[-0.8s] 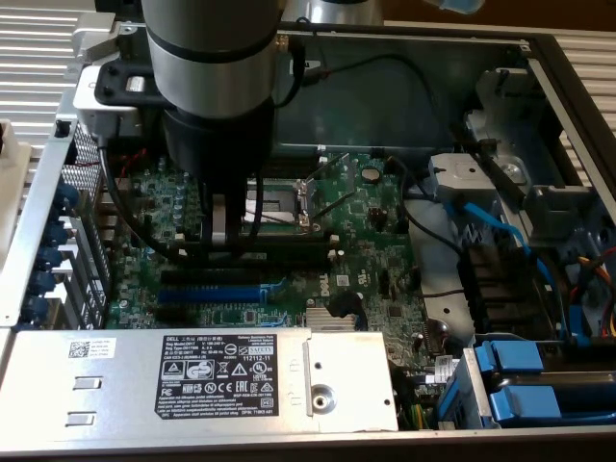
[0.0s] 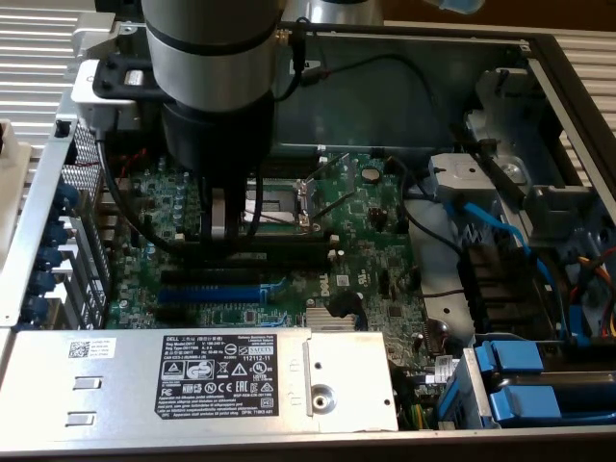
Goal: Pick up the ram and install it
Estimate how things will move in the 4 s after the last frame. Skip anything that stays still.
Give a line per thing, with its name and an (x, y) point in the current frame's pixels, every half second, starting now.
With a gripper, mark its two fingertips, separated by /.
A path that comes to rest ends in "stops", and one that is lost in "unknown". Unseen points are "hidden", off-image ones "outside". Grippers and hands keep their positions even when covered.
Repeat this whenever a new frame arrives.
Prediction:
gripper: (230, 244)/(229, 244) (229, 227)/(229, 227) (234, 208)/(234, 209) (252, 196)/(252, 196) (272, 184)/(272, 184) (280, 163)/(280, 164) (287, 143)/(287, 144) (294, 126)/(294, 126) (302, 114)/(302, 115)

